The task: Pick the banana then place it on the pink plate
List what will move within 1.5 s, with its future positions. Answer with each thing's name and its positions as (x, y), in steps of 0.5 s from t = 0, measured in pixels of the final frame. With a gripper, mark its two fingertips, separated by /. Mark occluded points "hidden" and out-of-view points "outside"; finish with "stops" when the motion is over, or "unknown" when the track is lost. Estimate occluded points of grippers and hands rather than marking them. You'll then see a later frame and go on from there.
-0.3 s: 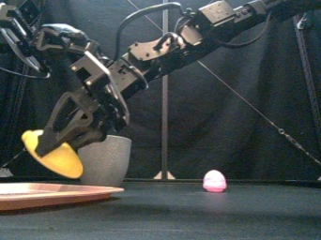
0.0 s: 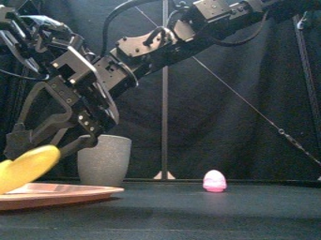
yellow banana: (21, 170) (21, 177) (12, 179) (10, 179)
right gripper: (7, 157)/(43, 165) (94, 76)/(106, 97) (160, 54)/(160, 76) (174, 53)/(173, 74)

